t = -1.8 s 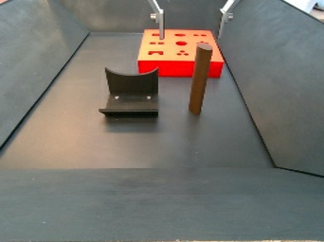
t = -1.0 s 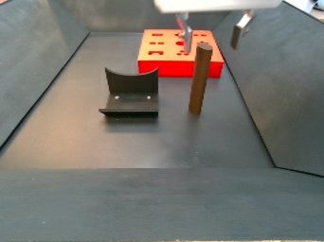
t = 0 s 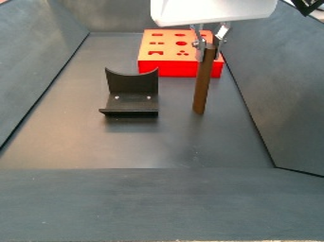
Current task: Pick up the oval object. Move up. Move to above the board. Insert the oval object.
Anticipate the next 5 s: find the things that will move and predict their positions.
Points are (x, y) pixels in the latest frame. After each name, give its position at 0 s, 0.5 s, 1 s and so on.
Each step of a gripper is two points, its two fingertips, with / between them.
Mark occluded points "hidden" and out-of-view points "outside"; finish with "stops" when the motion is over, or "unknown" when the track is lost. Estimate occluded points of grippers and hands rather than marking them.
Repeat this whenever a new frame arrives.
brown oval peg: (204, 79) (207, 80) (208, 72) (213, 56) (226, 34) (232, 19) (217, 10) (198, 3) hidden hidden hidden
gripper: (197, 60)/(215, 58) (200, 61)/(217, 58) (200, 59)/(218, 57) (205, 32)/(224, 31) outside outside outside outside outside outside outside

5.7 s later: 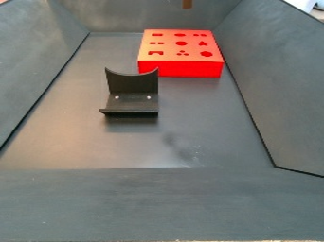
brown oval peg: (187, 4) (186, 7) (184, 10) (179, 11) (177, 12) (178, 13) (179, 15) stops

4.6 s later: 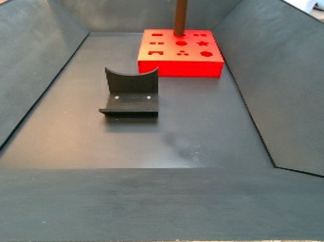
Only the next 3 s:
brown oval peg: (181, 15) (182, 16) (182, 17) (182, 19) (181, 21) (179, 24) (178, 25)
gripper: outside outside outside outside outside/(183, 3) (180, 8)/(178, 13) (179, 9)/(177, 13)

